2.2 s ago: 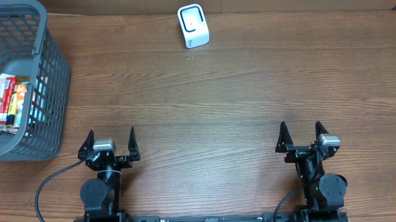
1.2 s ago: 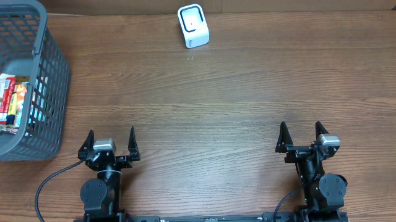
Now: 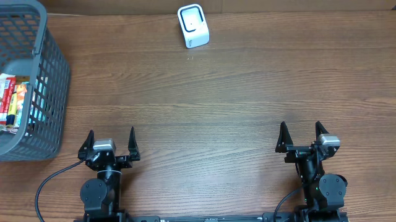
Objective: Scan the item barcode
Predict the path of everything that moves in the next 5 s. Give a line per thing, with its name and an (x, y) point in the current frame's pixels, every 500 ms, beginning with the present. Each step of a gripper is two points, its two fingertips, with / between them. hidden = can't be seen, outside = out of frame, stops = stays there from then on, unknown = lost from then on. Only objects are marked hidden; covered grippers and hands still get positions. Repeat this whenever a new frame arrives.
robot's left gripper: (97, 134)/(130, 131) (97, 134)/(130, 131) (97, 134)/(130, 131) (97, 134)/(130, 131) (97, 134)/(130, 131) (97, 134)/(130, 131) (97, 134)/(130, 131) (89, 126)/(126, 124) (44, 139)/(101, 135) (20, 79)/(85, 83) (76, 58)/(117, 62)

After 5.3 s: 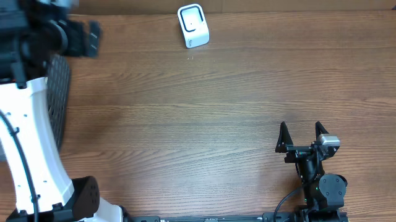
teal packet: hidden hidden (31, 106) (31, 106) (31, 106) (31, 106) (29, 103) (28, 102) (11, 81) hidden hidden
robot's left gripper: (45, 31)/(90, 34) outside outside/(22, 83) outside/(31, 85) (14, 110)/(44, 98) (23, 115)/(52, 106) (29, 116)/(53, 108) (34, 113)/(49, 109) (10, 94)/(27, 89) outside outside

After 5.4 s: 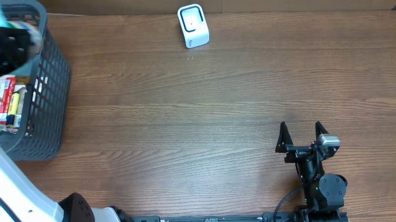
teal packet: (0, 36) (74, 46) (148, 68) (211, 99) (246, 112) hidden hidden hidden hidden (253, 117) (253, 117)
small orange packet: hidden (60, 33) (144, 54) (214, 89) hidden hidden hidden hidden hidden hidden hidden
jar with green lid: (26, 38) (97, 55) (155, 83) hidden hidden hidden hidden hidden hidden hidden hidden
robot's left gripper: (14, 54)/(33, 44) (83, 63)/(103, 59) (144, 82)/(162, 81) (206, 108)/(223, 110) (240, 114)/(255, 116) (247, 119)/(262, 122) (244, 119)/(260, 122) (238, 118)/(267, 124) (242, 104)/(274, 113) (238, 105)/(262, 112) (242, 110)/(264, 117)

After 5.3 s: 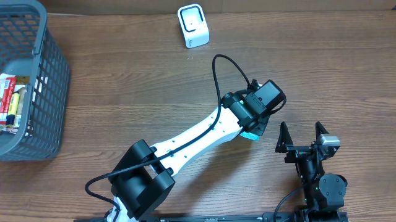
robot's left gripper: (243, 116)/(259, 121) (247, 116)/(257, 119) (219, 104)/(229, 105) (207, 106)/(215, 107) (199, 121)/(213, 124) (192, 103)/(209, 105) (207, 101)/(235, 105) (220, 106)/(243, 111) (236, 114)/(260, 121) (237, 115)/(259, 122) (236, 119)/(256, 125)

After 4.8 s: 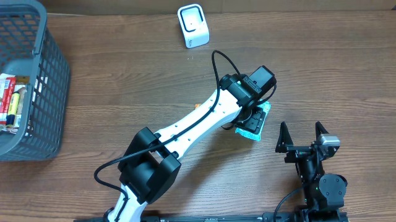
teal packet: (253, 117) (253, 118) (252, 117) (249, 115) (234, 112) (217, 115) (217, 115) (217, 115) (217, 115) (219, 115) (222, 115)
small orange packet: (203, 115) (203, 115) (203, 115) (203, 115) (203, 115) hidden hidden (184, 110) (185, 112) (185, 115) hidden
jar with green lid: hidden hidden hidden hidden (247, 125) (247, 125) (249, 125) (257, 127) (261, 128) stops
robot's left gripper: (235, 120)/(255, 126) (237, 122)/(254, 126) (247, 125)/(247, 125) (246, 122)/(246, 122) (237, 103)/(237, 103) (230, 106)/(230, 106) (235, 123)/(235, 123) (246, 132)/(246, 132) (224, 110)/(224, 110) (204, 117)/(204, 117) (213, 116)/(213, 116)

